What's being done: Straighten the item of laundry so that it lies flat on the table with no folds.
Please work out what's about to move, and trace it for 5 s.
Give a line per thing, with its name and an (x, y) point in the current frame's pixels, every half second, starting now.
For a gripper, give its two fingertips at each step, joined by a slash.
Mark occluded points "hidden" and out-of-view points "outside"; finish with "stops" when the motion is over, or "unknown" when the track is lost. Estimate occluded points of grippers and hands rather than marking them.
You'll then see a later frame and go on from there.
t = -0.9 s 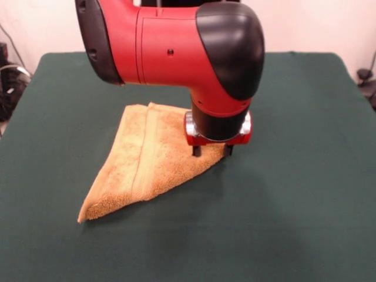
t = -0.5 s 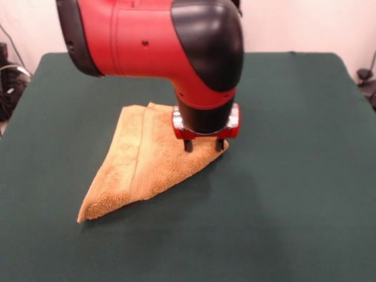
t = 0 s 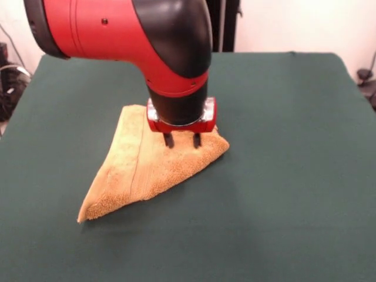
gripper: (192, 146)/(175, 146) (182, 145)/(182, 145) (200, 144)/(200, 144) (214, 134)/(214, 134) (215, 138)/(215, 138) (217, 147)/(217, 147) (219, 150)/(219, 150) (223, 150)/(223, 150) (231, 150)/(231, 150) (232, 150)/(232, 150) (239, 149)/(239, 149)

